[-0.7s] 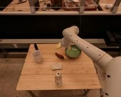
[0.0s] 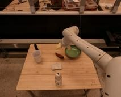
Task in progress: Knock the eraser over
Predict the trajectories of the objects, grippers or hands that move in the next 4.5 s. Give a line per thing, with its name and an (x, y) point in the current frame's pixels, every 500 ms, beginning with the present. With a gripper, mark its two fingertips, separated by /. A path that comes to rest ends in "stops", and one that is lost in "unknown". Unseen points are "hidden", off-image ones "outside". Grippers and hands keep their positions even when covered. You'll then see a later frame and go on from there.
black eraser: (36, 47) (36, 47) (36, 47) (36, 47) (36, 47) (36, 47) (36, 47) (35, 48) (33, 51) (31, 52)
robot's right gripper: (68, 50)/(56, 50) (68, 49)/(56, 50) (68, 49)/(56, 50) (66, 48)/(56, 49) (51, 41)/(49, 42) (50, 41)/(47, 41) (43, 45)/(40, 45) (40, 45)/(38, 46) (37, 45)/(35, 46) (39, 45)/(36, 45)

